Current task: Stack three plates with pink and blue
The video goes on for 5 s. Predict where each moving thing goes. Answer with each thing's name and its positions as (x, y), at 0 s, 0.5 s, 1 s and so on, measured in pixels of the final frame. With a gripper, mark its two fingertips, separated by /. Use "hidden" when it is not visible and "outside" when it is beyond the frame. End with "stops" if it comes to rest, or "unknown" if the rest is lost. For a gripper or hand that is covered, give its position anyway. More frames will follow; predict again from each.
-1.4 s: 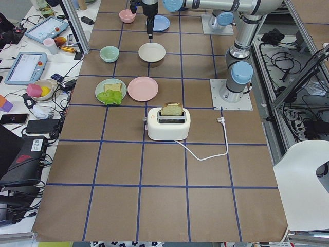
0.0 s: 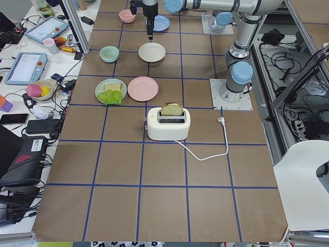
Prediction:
pink plate: (143, 89) (143, 89) (142, 88) (142, 88) (141, 88) (143, 79) (145, 68) (146, 51) (149, 50) stops
blue plate: (158, 23) (158, 23) (158, 23) (158, 23) (158, 23) (158, 23) (158, 23) (155, 18) (154, 16) (153, 18) (152, 21)
left gripper: (151, 40)/(151, 38) (144, 51)/(144, 49) (143, 60)/(143, 58) (142, 69)/(142, 67) (142, 77)/(142, 76) (144, 68)/(144, 67) (145, 58)/(145, 56) (145, 41)/(145, 40) (148, 41)/(148, 39) (147, 41)/(147, 39) (143, 39)/(143, 36)

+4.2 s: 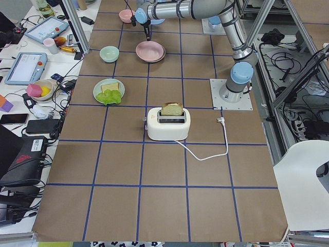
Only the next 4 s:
blue plate: (153, 16) (153, 19) (152, 22) (151, 34) (150, 43) (151, 48) (152, 50) stops
left gripper: (149, 42)/(149, 40) (145, 40)/(145, 38) (142, 38)/(142, 35) (146, 35)/(146, 33) (149, 34)/(149, 32) (151, 36)/(151, 34) stops
right gripper: outside outside (154, 15)/(154, 13) (154, 26)/(154, 24) (154, 35)/(154, 33) (155, 38)/(155, 36) outside outside outside

